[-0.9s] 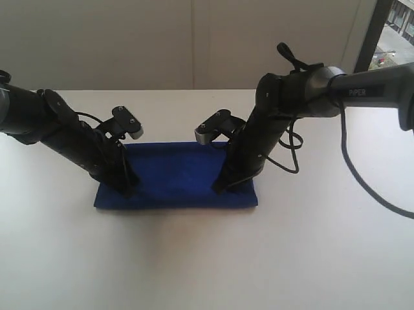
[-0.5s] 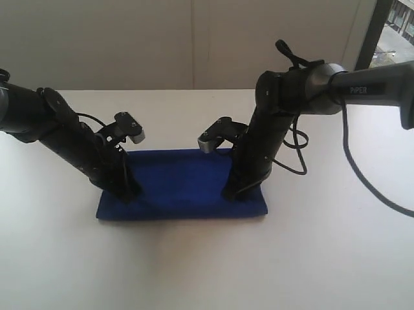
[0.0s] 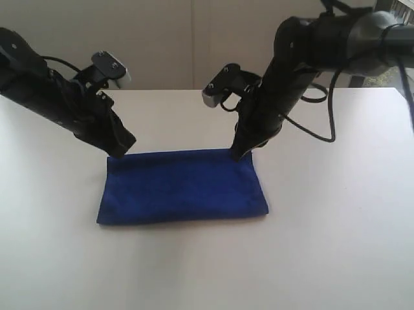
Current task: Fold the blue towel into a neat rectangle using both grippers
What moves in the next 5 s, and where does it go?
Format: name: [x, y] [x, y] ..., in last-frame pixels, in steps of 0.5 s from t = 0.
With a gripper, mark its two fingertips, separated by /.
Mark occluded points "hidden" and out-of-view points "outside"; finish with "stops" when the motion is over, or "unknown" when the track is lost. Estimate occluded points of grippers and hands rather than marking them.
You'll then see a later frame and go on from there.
robot's left gripper: [134, 125]/[136, 126] [129, 104]/[131, 105] [128, 99]/[130, 100] [128, 99]/[130, 100] [128, 99]/[129, 100] [134, 116]/[136, 117] [49, 37]/[52, 37] outside outside outside outside
robot's right gripper: [241, 150]/[241, 150] [242, 124]/[243, 124] [242, 123]/[242, 123] [250, 132]/[250, 132] [306, 113]/[306, 113] [358, 141]/[358, 141] [378, 156]/[379, 156] stops

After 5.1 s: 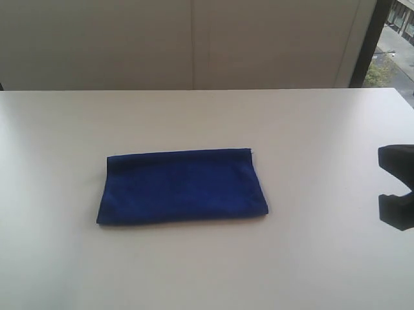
robot's right gripper: [378, 154]/[378, 154] [378, 154]/[378, 154] [378, 154]/[378, 154] [378, 154]/[378, 154] [378, 154]/[378, 154] [401, 128]/[401, 128] outside outside outside stops

